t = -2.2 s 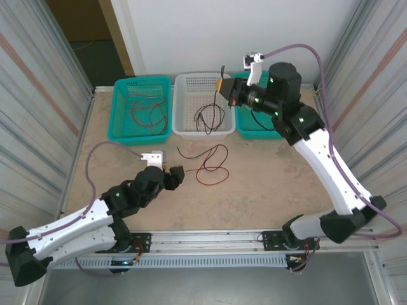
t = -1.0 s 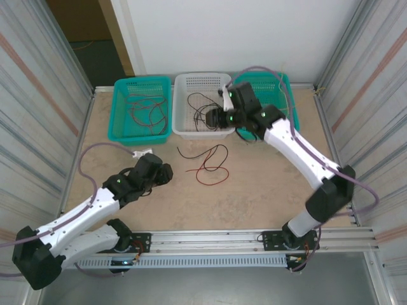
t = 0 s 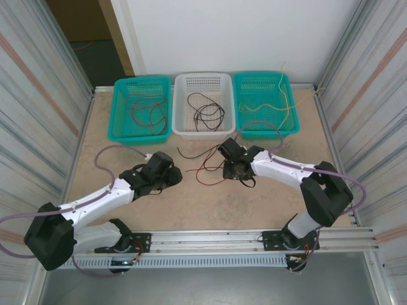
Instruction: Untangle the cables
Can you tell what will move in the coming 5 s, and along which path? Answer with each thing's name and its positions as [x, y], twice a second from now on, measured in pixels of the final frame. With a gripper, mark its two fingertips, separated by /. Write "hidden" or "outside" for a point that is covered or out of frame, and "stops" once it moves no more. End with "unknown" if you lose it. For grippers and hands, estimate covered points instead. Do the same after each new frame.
red cable: [209, 170] [209, 170] [211, 165] [213, 157] [216, 150] [217, 144] [213, 139] [201, 134] [200, 133] [193, 134] [188, 135]
robot's left gripper: [170, 178]/[179, 175] [170, 175]/[179, 172] [167, 167]/[177, 164] [182, 159]/[194, 161] [212, 156]/[223, 171] [219, 153]/[226, 165] [223, 153]/[224, 154] [205, 126]/[205, 126] [207, 124]/[207, 124] [202, 122]/[203, 122] [196, 125]/[197, 126]
robot's right gripper: [228, 173]/[239, 174] [222, 172]/[230, 173] [227, 175]/[228, 175] [227, 161]/[228, 161] [234, 136]/[234, 136] [235, 133]/[235, 133] [229, 133]/[240, 130] [219, 146]/[230, 141] [198, 148]/[207, 144] [197, 144]/[197, 144] [187, 148]/[187, 148]

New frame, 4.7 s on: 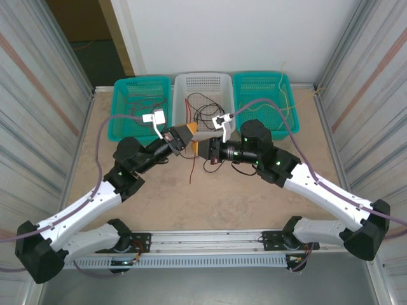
red cable: [190, 134] [181, 130] [163, 118] [150, 120] [148, 114] stops
black cable: [208, 157] [208, 157] [208, 157] [208, 157] [208, 157] [208, 157] [208, 157] [206, 155] [204, 154] [202, 152] [196, 154]
robot's left gripper: [196, 125]/[196, 125] [196, 126]/[196, 126] [173, 113]/[174, 113] [156, 107]/[156, 107] [149, 92]/[150, 92] [142, 91]/[157, 91] [140, 119]/[154, 118] [146, 149]/[157, 146] [166, 147]/[176, 144] [190, 140]/[195, 137] [197, 146]/[201, 143]
robot's right gripper: [193, 145]/[194, 145] [183, 149]/[183, 149] [202, 148]/[211, 148] [223, 146]/[234, 146] [224, 147]/[235, 147] [222, 156]/[233, 156] [208, 171]/[216, 170] [206, 169]/[206, 169] [206, 166]/[207, 165] [202, 156]/[203, 156] [194, 164]/[194, 164]

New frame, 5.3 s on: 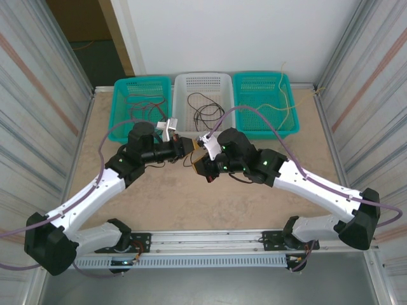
black cable: [193, 155] [192, 153] [190, 152] [188, 150] [184, 148] [185, 149] [186, 150] [185, 150] [184, 151] [191, 140] [203, 122]
robot's left gripper: [199, 146]/[199, 146] [198, 143]/[198, 143] [195, 139]/[196, 139] [190, 136]/[191, 136] [182, 139]/[182, 139] [166, 126]/[173, 122] [178, 133]/[182, 130] [182, 131]/[182, 131] [165, 138]/[165, 138] [153, 142]/[159, 137] [178, 140]/[191, 146]
robot's right gripper: [193, 165]/[194, 165] [194, 162]/[195, 162] [189, 161]/[197, 155] [190, 153]/[190, 153] [190, 147]/[190, 147] [191, 151]/[192, 151] [189, 158]/[189, 158] [188, 158]/[188, 158] [190, 149]/[191, 148] [195, 131]/[195, 131] [201, 114]/[201, 114]

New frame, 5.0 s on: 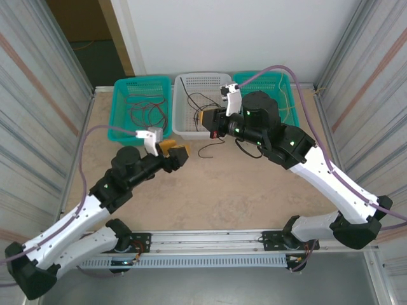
black cable: [203, 123] [205, 115] [210, 112] [216, 117] [227, 119] [234, 113] [228, 111] [227, 110] [210, 99] [190, 81] [205, 97]
robot's left gripper: [176, 142]/[189, 146] [195, 138]/[210, 151] [215, 135]/[227, 150] [222, 139]/[222, 140] [221, 142]/[225, 146] [220, 140]/[232, 153] [229, 142]/[234, 149] [227, 138]/[228, 138] [208, 116]/[208, 116] [200, 76]/[200, 76] [199, 90]/[213, 93]
robot's right gripper: [201, 114]/[202, 113] [208, 108]/[208, 108] [208, 108]/[208, 108] [221, 103]/[221, 103] [235, 96]/[235, 96] [235, 96]/[235, 96] [234, 96]/[234, 96] [234, 97]/[234, 97] [236, 110]/[242, 111] [254, 125]/[264, 129] [260, 133]/[272, 136]

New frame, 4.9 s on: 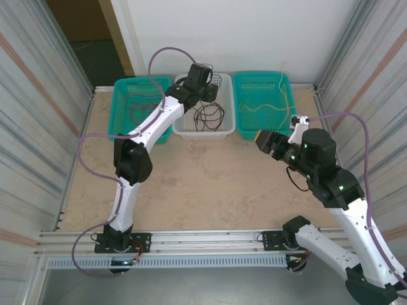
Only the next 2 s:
robot's left gripper: [199, 88]/[212, 90] [173, 95]/[198, 101] [103, 151]/[127, 148] [114, 148]/[136, 145] [121, 144]/[142, 143]
robot's right gripper: [259, 133]/[271, 137] [269, 129]/[289, 135] [294, 156]/[317, 168] [288, 147]/[310, 156] [275, 141]/[296, 144]

